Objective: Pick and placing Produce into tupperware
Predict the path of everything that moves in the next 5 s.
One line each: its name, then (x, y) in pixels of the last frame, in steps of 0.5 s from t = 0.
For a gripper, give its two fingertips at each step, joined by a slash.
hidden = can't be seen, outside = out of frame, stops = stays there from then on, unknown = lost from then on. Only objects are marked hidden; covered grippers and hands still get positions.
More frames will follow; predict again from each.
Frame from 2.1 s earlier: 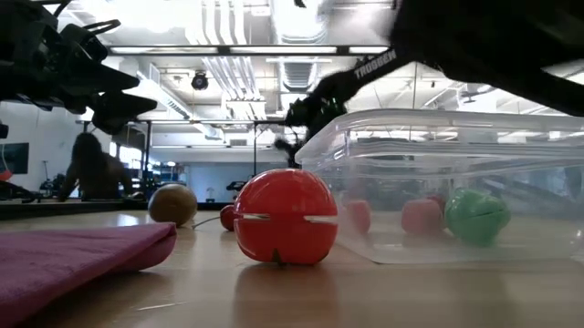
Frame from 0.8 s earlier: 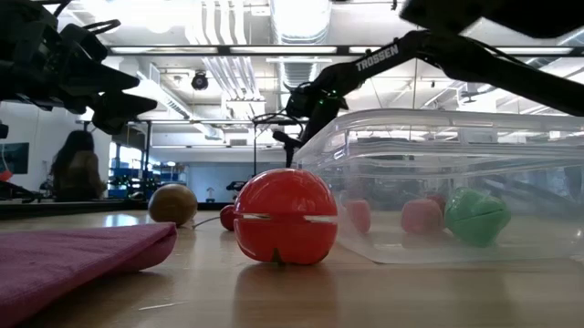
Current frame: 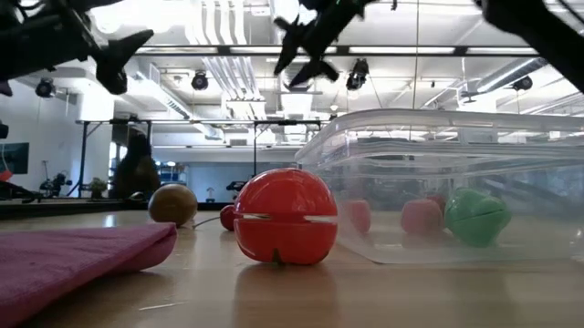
red toy tomato: (286, 217) (286, 217) (286, 217) (286, 217) (286, 217) (286, 217) (286, 217) (286, 217) (286, 217) (286, 217) (277, 203)
clear plastic container: (447, 186) (447, 186) (447, 186) (447, 186) (447, 186) (447, 186) (447, 186) (447, 186) (447, 186) (453, 186) (463, 186)
green toy pea pod: (476, 217) (476, 217) (476, 217) (476, 217) (476, 217) (476, 217) (476, 217) (476, 217) (476, 217) (481, 217) (491, 217)
pink toy produce piece: (352, 217) (352, 217) (352, 217) (352, 217) (352, 217) (352, 217) (352, 217) (352, 217) (352, 217) (361, 217) (374, 217)
pink toy produce piece: (422, 217) (422, 217) (422, 217) (422, 217) (422, 217) (422, 217) (422, 217) (422, 217) (422, 217) (430, 217) (442, 217)
robot's left gripper: (153, 35)/(137, 2) (148, 22)/outside (147, 32)/outside (153, 35)/(140, 2) (168, 55)/(162, 32) (159, 71)/(150, 54) (154, 60)/(144, 41) (150, 65)/(140, 47) (148, 69)/(138, 52) stops
robot's right gripper: (275, 75)/(288, 87) (296, 34)/(309, 46) (294, 35)/(308, 48) (307, 24)/(308, 43) (328, 10)/(333, 30) outside/(328, 10) outside/(279, 36) outside/(257, 60) (308, 120)/(278, 141) (277, 157)/(255, 169) (319, 222)/(290, 211)

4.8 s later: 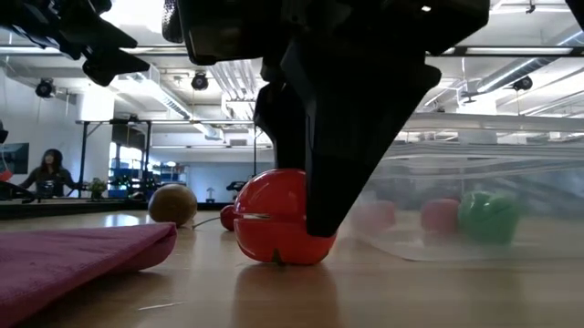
red toy tomato: (286, 217) (265, 183) (244, 149) (308, 84) (421, 47) (476, 93) (472, 134) (468, 174) (466, 198) (466, 198) (458, 198)
clear plastic container: (463, 186) (463, 186) (463, 186) (471, 186) (483, 187) (483, 187) (483, 187) (483, 187) (483, 187) (483, 187) (471, 187)
green toy pea pod: (489, 217) (494, 216) (498, 216) (505, 217) (512, 219) (514, 218) (517, 218) (521, 217) (524, 217) (524, 217) (501, 217)
pink toy produce piece: (374, 217) (374, 217) (374, 217) (392, 218) (417, 219) (416, 219) (415, 219) (415, 219) (414, 220) (414, 220) (390, 220)
pink toy produce piece: (442, 217) (442, 217) (443, 217) (454, 218) (470, 219) (468, 219) (464, 220) (459, 220) (456, 220) (456, 220) (440, 220)
robot's left gripper: (149, 71)/(139, 53) (150, 73)/(141, 56) (150, 73)/(141, 56) (150, 73)/(141, 56) (150, 75)/(141, 57) (150, 76)/(141, 57) (152, 81)/(144, 63) (152, 85)/(146, 65) stops
robot's right gripper: (325, 220)/(293, 210) (307, 219)/(284, 210) (285, 192)/(274, 193) (369, 102)/(351, 115) (430, 22)/(406, 53) (502, 83)/(481, 90) (505, 137)/(483, 137) (466, 110)/(462, 107) (495, 90)/(513, 89) (571, 143)/(581, 141) outside

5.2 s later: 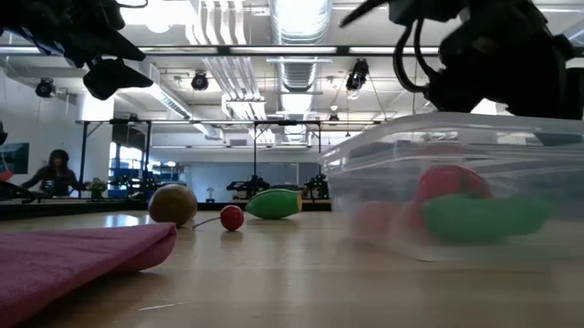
green toy pea pod: (486, 218) (474, 217) stops
robot's left gripper: (152, 86)/(146, 66) (153, 84)/(147, 63) (163, 70)/(162, 41) (196, 114)/(200, 93) (262, 105)/(271, 88) (284, 116)/(295, 100) (282, 120)/(294, 104) (287, 141)/(299, 128) (287, 143)/(300, 132) (263, 158)/(280, 150) (285, 171)/(302, 162)
robot's right gripper: (562, 152)/(571, 156) (459, 89)/(467, 102) (332, 19)/(342, 36) (324, 42)/(335, 55) outside/(334, 12) outside outside outside outside (465, 27)/(462, 37) (464, 31)/(461, 42)

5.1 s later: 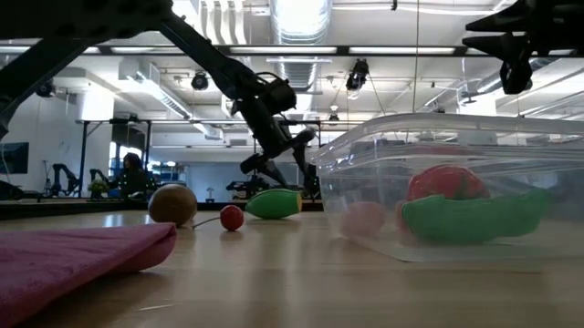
robot's left gripper: (283, 170)/(300, 161) (278, 172)/(296, 164) (277, 173)/(295, 165) (279, 176)/(297, 167) (276, 180)/(295, 169) (290, 186)/(308, 173) (270, 186)/(288, 177) (276, 193)/(294, 183) (278, 190)/(296, 181) (287, 189)/(303, 179) (288, 191)/(301, 185)
robot's right gripper: (464, 31)/(461, 42) (464, 40)/(460, 49) (452, 102)/(452, 107) stops

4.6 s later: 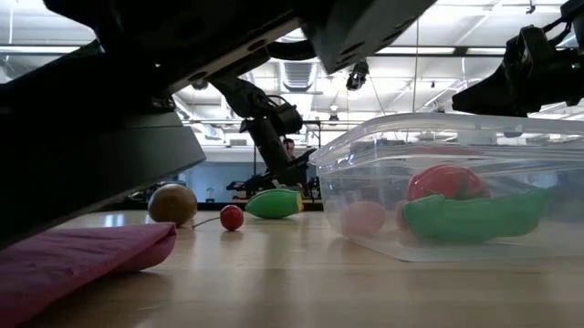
pink toy produce piece: (297, 207) (298, 207) (298, 207) (299, 207) (300, 207) (302, 207) (305, 208) (318, 158) (320, 96) (340, 95) (360, 95)
robot's left gripper: (287, 189)/(302, 181) (288, 192)/(301, 185) (289, 192)/(299, 187) (291, 191)/(300, 186) (291, 191)/(299, 187) (294, 189)/(299, 187) (298, 188)/(302, 185) (314, 145)/(318, 142) (311, 71)/(309, 67) (305, 64)/(300, 58) (350, 76)/(348, 72)

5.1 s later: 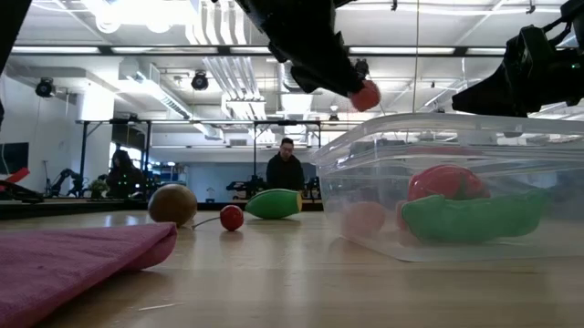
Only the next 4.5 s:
red toy tomato: (448, 199) (448, 199) (448, 199) (448, 199) (448, 199) (448, 199) (448, 199) (448, 199) (492, 199) (506, 199)
green toy pea pod: (474, 217) (474, 217) (474, 217) (474, 217) (474, 217) (474, 217) (474, 217) (474, 217) (491, 218) (493, 218)
pink toy produce piece: (363, 220) (363, 220) (363, 220) (363, 220) (363, 220) (363, 220) (363, 220) (363, 220) (371, 223) (378, 223)
pink toy produce piece: (364, 95) (398, 194) (395, 227) (395, 227) (395, 227) (395, 227) (395, 227) (395, 227) (395, 228) (400, 230)
green toy corn cob: (274, 203) (274, 203) (274, 203) (273, 203) (272, 203) (283, 188) (334, 56) (417, 72) (403, 179) (391, 199)
robot's left gripper: (352, 74)/(350, 70) (373, 97)/(381, 74) (282, 100)/(283, 96) (274, 168)/(268, 169) (278, 185)/(272, 188) (284, 172)/(282, 173) (318, 42)/(315, 21) (425, 39)/(443, 1) (383, 97)/(417, 54) (225, 85)/(233, 83)

